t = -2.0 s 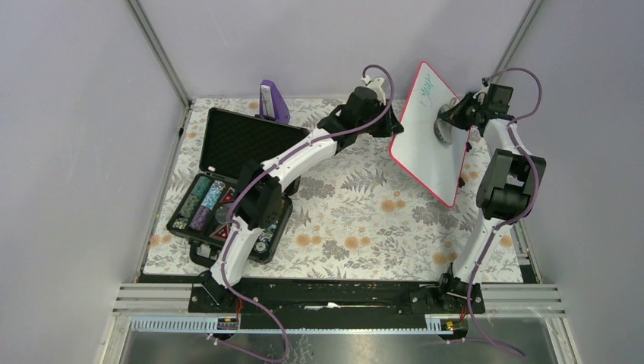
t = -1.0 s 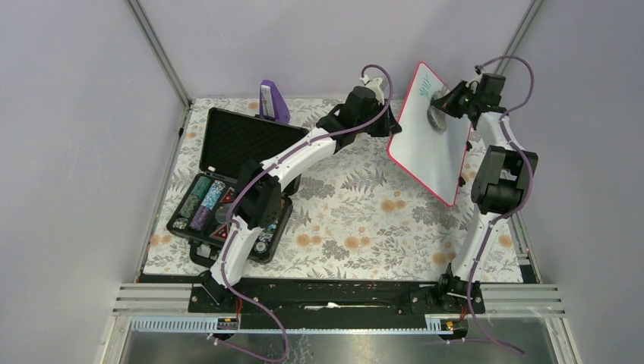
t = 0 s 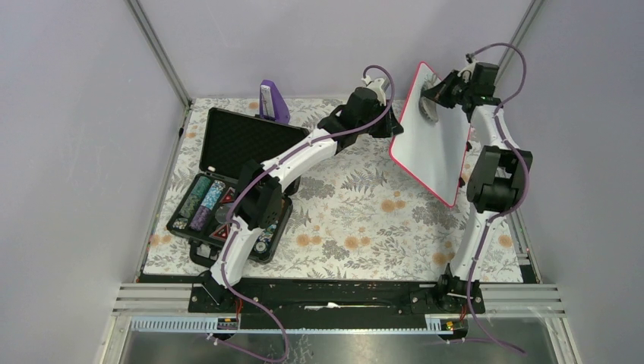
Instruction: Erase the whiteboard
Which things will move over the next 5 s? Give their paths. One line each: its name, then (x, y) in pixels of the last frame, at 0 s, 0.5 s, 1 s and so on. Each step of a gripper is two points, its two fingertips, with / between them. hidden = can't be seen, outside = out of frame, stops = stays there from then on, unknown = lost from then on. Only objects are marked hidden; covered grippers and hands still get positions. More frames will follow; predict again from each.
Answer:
grey sponge pad: (430, 104) (444, 115) (435, 102) (426, 89) (428, 91) (435, 99) (428, 103) (427, 87) (443, 93) (433, 93) (421, 89)
robot's right gripper: (426, 94)/(426, 94) (440, 105)/(440, 105) (415, 66)/(415, 66) (413, 81)/(413, 81) (423, 85)/(423, 85) (438, 93)/(438, 93) (419, 93)/(419, 93) (420, 78)/(420, 78) (442, 87)/(442, 87) (423, 85)/(423, 85) (415, 80)/(415, 80)

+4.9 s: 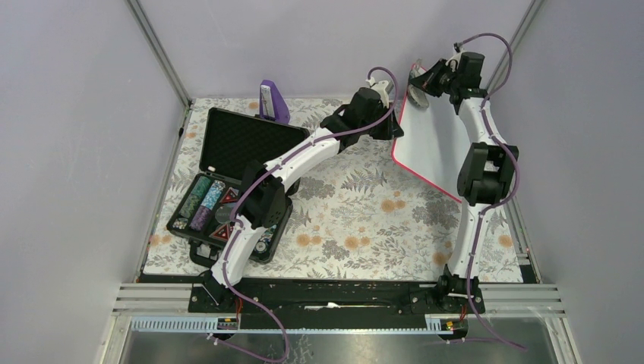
grey sponge pad: (418, 88) (444, 93) (429, 85) (425, 81) (442, 92) (459, 110) (462, 132) (460, 159) (456, 176) (452, 191) (431, 183)
robot's right gripper: (413, 82)/(413, 82) (438, 85)/(438, 85) (422, 77)/(422, 77) (415, 71)/(415, 71) (440, 84)/(440, 84) (455, 102)/(455, 102) (460, 120)/(460, 120) (460, 147)/(460, 147) (423, 153)/(423, 153) (431, 173)/(431, 173) (440, 180)/(440, 180)

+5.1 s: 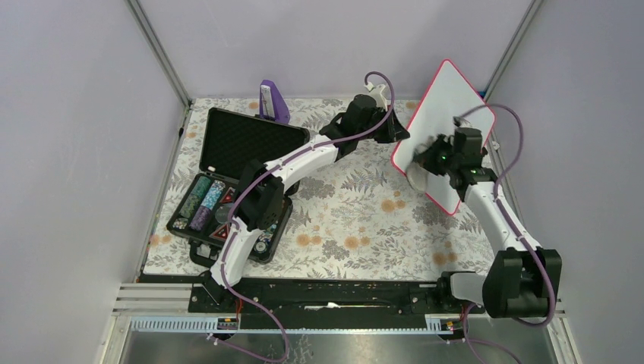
grey sponge pad: (419, 172) (406, 173) (441, 197) (444, 175) (443, 164) (415, 182) (386, 200) (382, 224) (381, 239) (376, 242) (376, 242)
robot's left gripper: (408, 135)/(409, 135) (406, 136)/(408, 136) (407, 135)/(409, 135) (410, 141)/(416, 141) (401, 149)/(415, 149) (387, 131)/(404, 131) (361, 131)/(381, 134) (293, 139)/(318, 144) (278, 147)/(305, 151) (267, 139)/(295, 145) (220, 129)/(251, 133)
robot's right gripper: (415, 158)/(415, 158) (397, 161)/(397, 161) (444, 191)/(444, 191) (444, 157)/(444, 157) (442, 150)/(442, 150) (433, 154)/(433, 154) (377, 183)/(377, 183) (375, 223)/(375, 223) (371, 228)/(383, 227) (375, 194)/(400, 187) (436, 166)/(467, 157)

